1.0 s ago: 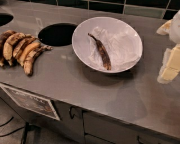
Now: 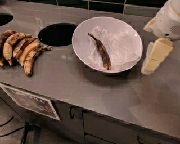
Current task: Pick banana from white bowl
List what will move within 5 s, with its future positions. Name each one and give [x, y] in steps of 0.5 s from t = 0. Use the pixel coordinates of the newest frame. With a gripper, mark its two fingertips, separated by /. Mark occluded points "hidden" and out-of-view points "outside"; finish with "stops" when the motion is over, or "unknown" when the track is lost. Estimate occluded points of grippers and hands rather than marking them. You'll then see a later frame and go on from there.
robot gripper with yellow fingers: [146, 72]/[145, 29] [134, 67]/[136, 27] [124, 62]/[127, 22] [113, 57]/[122, 20] [108, 57]/[119, 21] [98, 55]/[113, 24] [94, 55]/[111, 24] [93, 55]/[110, 27] [92, 56]/[109, 29] [92, 55]/[109, 30] [91, 54]/[107, 32]

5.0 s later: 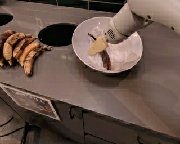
robot gripper with yellow fingers: [91, 54]/[107, 32] [91, 56]/[106, 34] [94, 58]/[107, 37] [95, 59]/[108, 39] [97, 59]/[109, 40] [97, 60]/[108, 42] [98, 62]/[108, 44] [100, 63]/[109, 47] [100, 64]/[109, 49] [102, 62]/[109, 50] [103, 61]/[109, 52]

